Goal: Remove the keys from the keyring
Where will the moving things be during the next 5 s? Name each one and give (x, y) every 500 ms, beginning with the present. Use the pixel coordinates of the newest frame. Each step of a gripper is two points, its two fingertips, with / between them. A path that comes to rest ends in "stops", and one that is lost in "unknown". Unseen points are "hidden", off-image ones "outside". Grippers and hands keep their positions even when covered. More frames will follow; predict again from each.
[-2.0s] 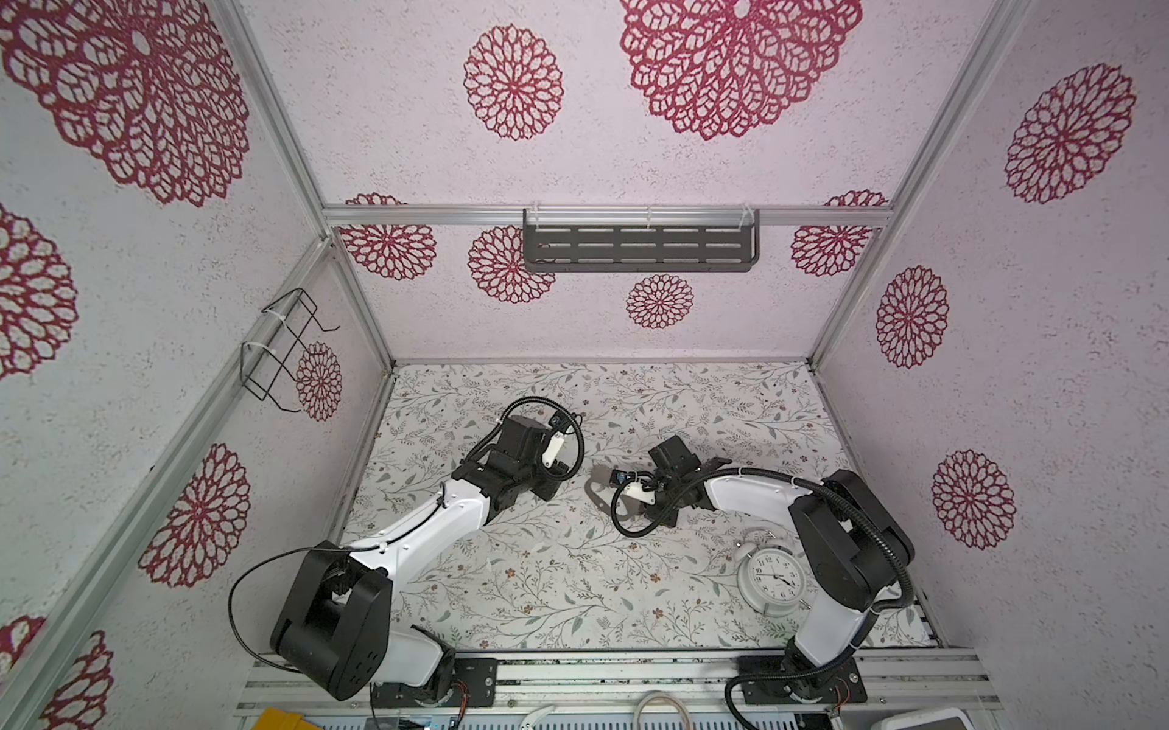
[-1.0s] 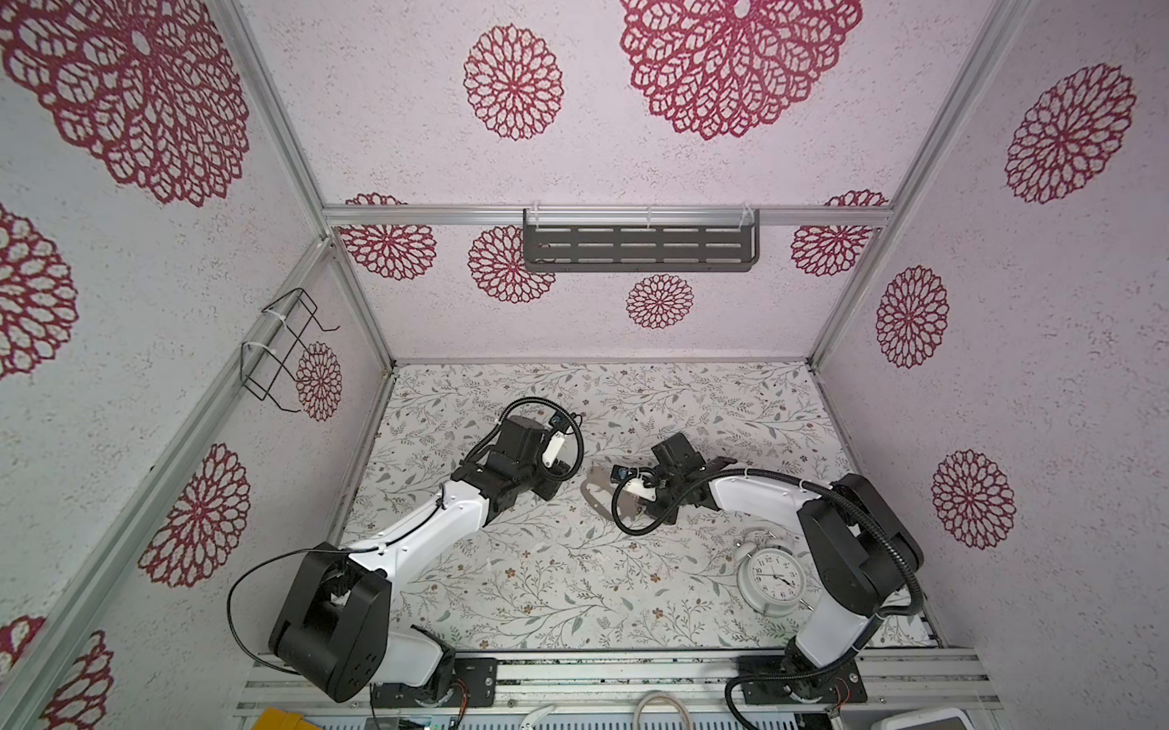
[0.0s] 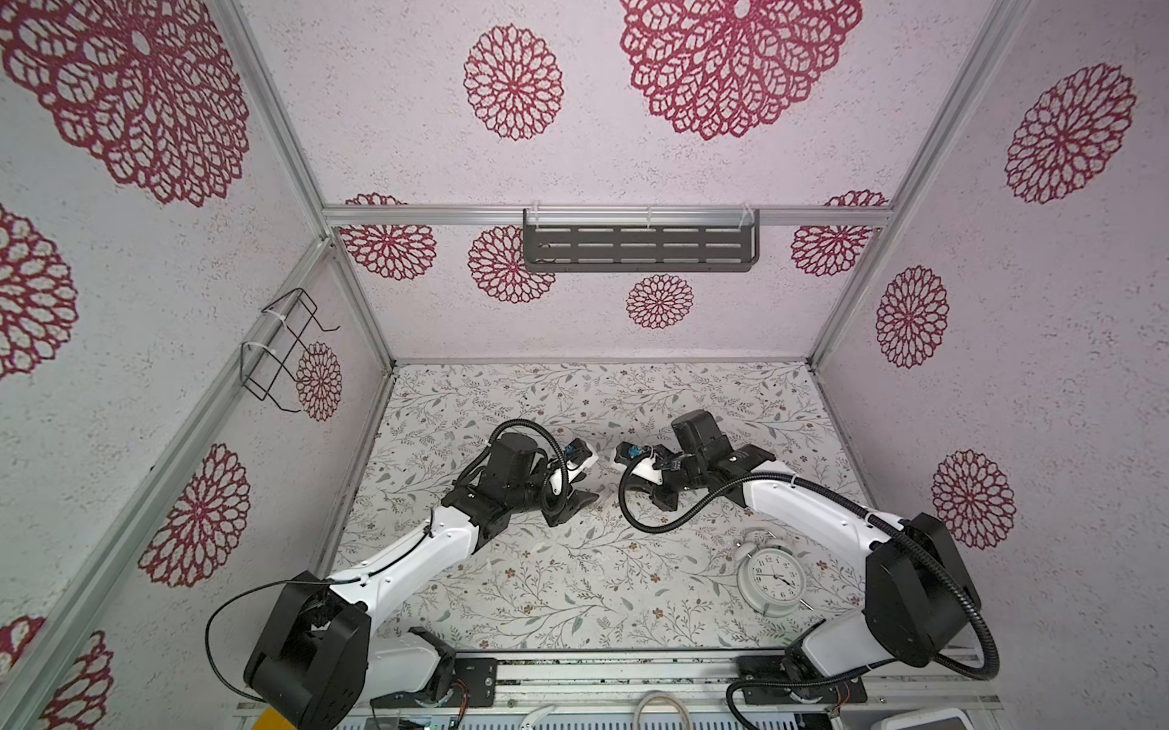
robot's left gripper: (585, 479)/(597, 498) (595, 474)/(605, 492) (600, 470)/(608, 486) (601, 472)/(607, 487) (611, 482)/(615, 496) (613, 482)/(615, 488) (615, 487)/(615, 487) (616, 483)/(616, 483) (616, 478)/(616, 478) stops

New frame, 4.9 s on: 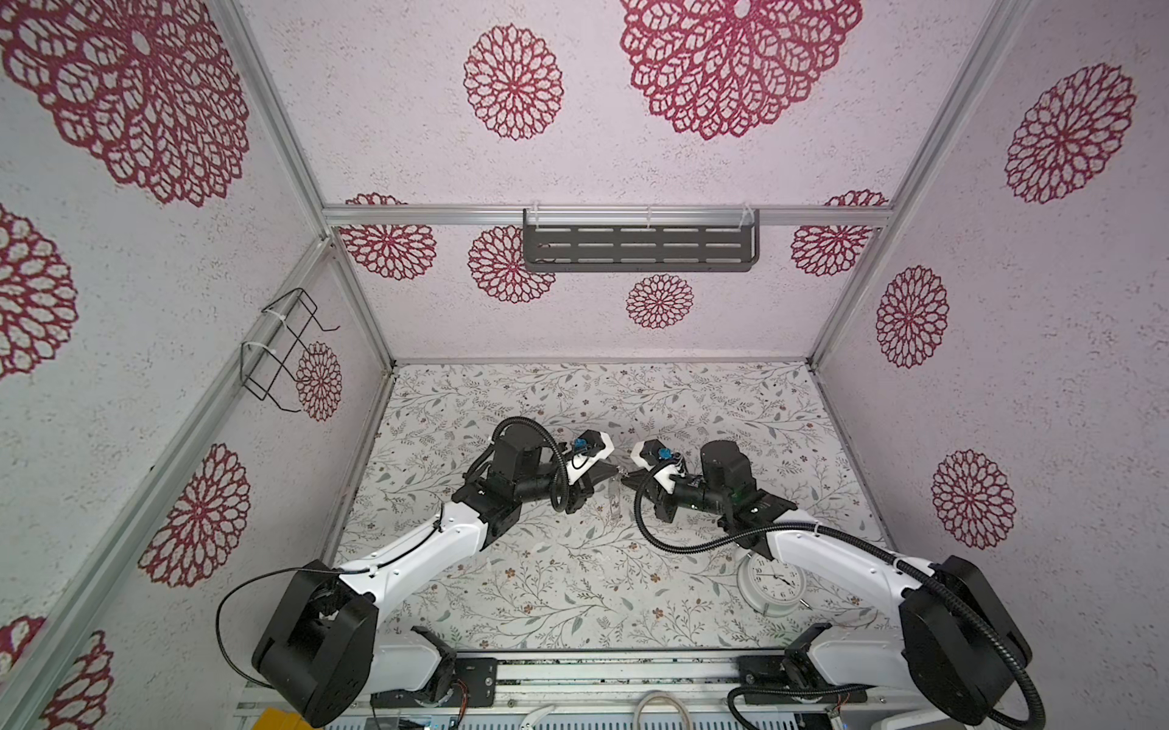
robot's right gripper: (623, 480)/(624, 478) (636, 475)/(637, 473) (635, 469)/(636, 467) (633, 469)/(634, 467) (630, 471)/(631, 469) (629, 475)/(629, 473) (628, 479)/(628, 477) (633, 478)/(633, 476) (644, 483)/(644, 481) (650, 485)/(650, 483) (645, 474)/(645, 472)

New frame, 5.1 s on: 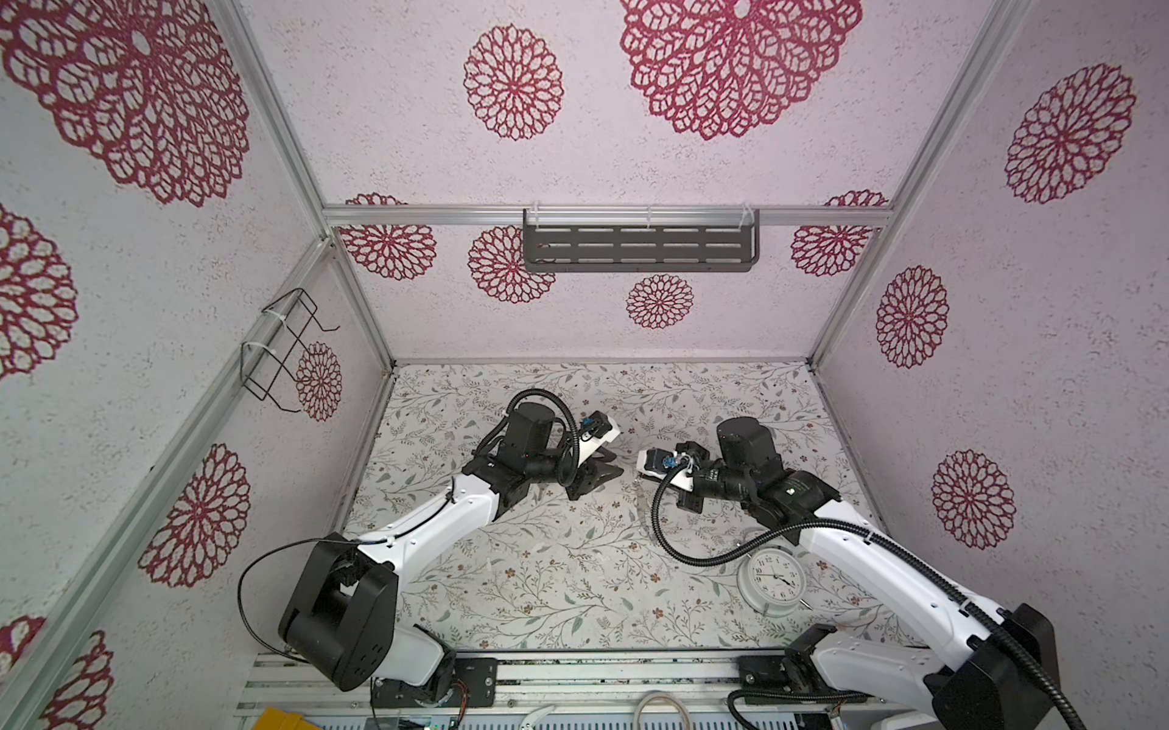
robot's left gripper: (615, 458)/(621, 472) (621, 478)/(627, 494) (625, 476)/(630, 489) (630, 488)/(630, 488) (623, 486)/(623, 486) (604, 483)/(604, 483) (607, 485)/(607, 485) (611, 488)/(611, 488) (613, 489)/(613, 489) (600, 473)/(605, 484) (601, 476)/(605, 488)
robot's right gripper: (643, 474)/(643, 472) (643, 481)/(643, 480) (637, 486)/(637, 484) (638, 485)/(638, 482) (655, 501)/(661, 480) (644, 499)/(649, 486) (630, 497)/(634, 489) (623, 490)/(625, 485) stops

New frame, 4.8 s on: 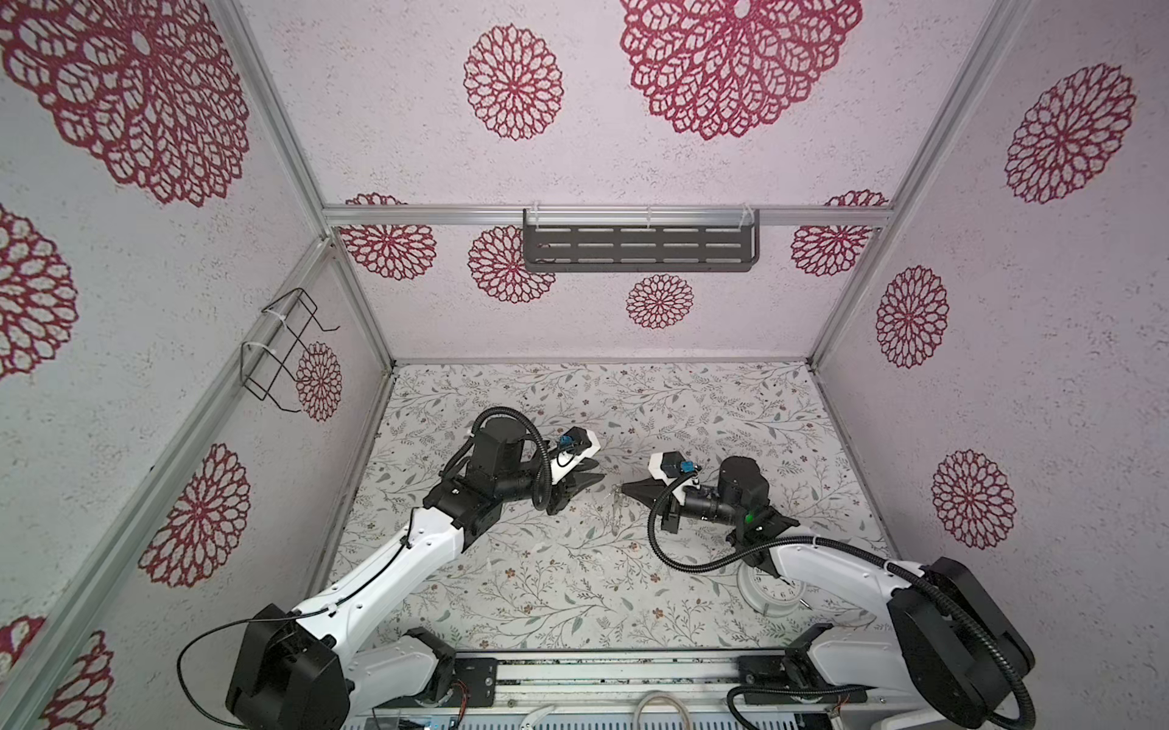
robot's left gripper: (597, 466)/(602, 477) (603, 472)/(606, 484) (612, 479)/(614, 489) (616, 484)/(617, 491) (619, 488)/(619, 488) (623, 479)/(623, 479) (626, 480)/(626, 480) (626, 481)/(626, 481) (625, 477)/(626, 483) (613, 462)/(618, 476) (620, 470)/(624, 484)

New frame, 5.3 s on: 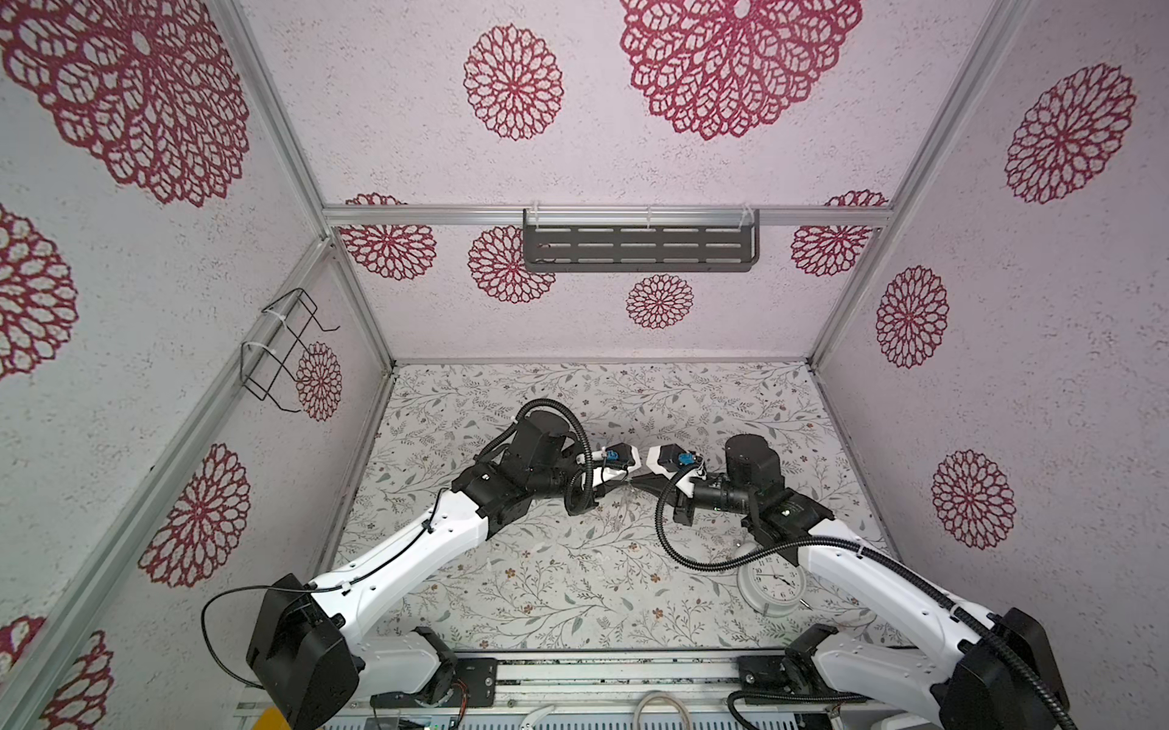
grey metal plate with keyrings and keys: (619, 498) (619, 500) (636, 476) (634, 498) stops
robot's right gripper: (633, 481)/(633, 480) (634, 482)/(634, 482) (645, 482)/(652, 463) (649, 475)/(654, 464) (644, 479)/(650, 462) (639, 470)/(643, 460) (636, 468)/(638, 462) (635, 472)/(635, 472) stops

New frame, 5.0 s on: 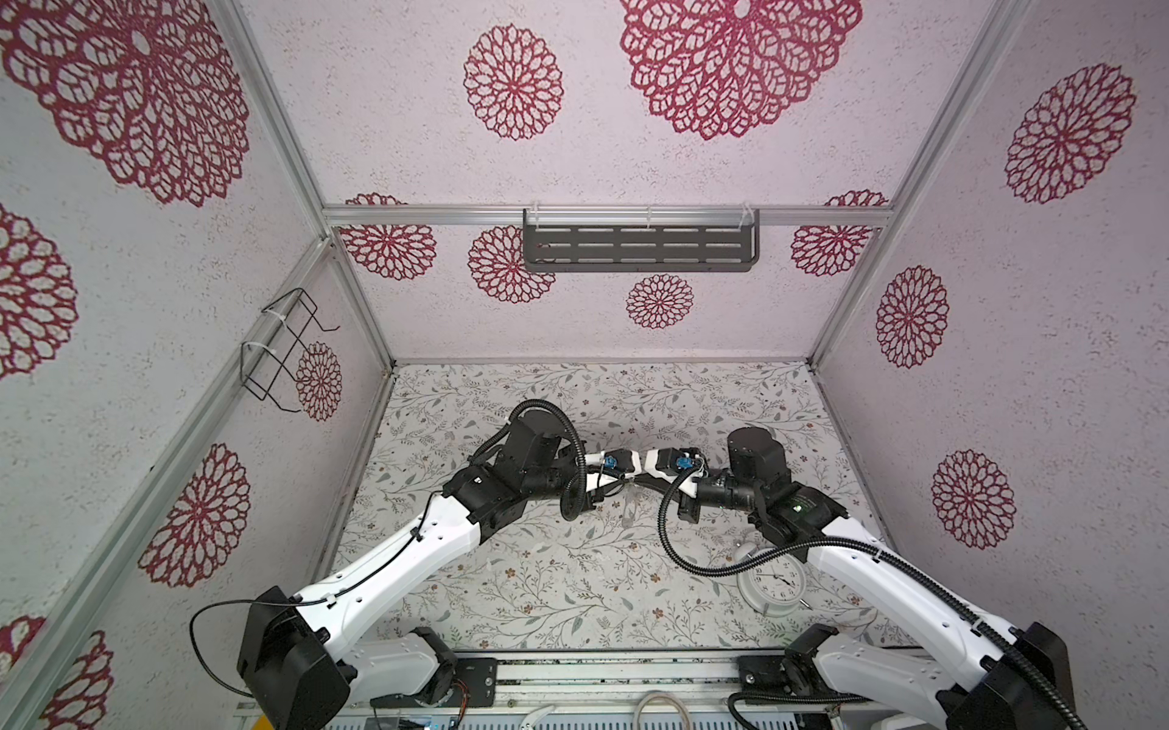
robot's left gripper: (625, 473)/(626, 482) (627, 476)/(628, 482) (629, 480)/(629, 480) (632, 478)/(632, 478) (637, 478)/(637, 478) (634, 489)/(634, 489) (628, 501)/(628, 501) (628, 505)/(628, 505) (627, 505)/(627, 505) (624, 501)/(624, 501) (629, 494)/(629, 494)
robot's right gripper: (636, 480)/(636, 479) (636, 480)/(636, 479) (637, 483)/(640, 471) (655, 489)/(661, 471) (656, 481)/(661, 467) (654, 487)/(657, 476) (645, 492)/(647, 482) (638, 504)/(639, 493) (634, 504)/(634, 502) (646, 494)/(646, 494) (653, 501)/(661, 483)

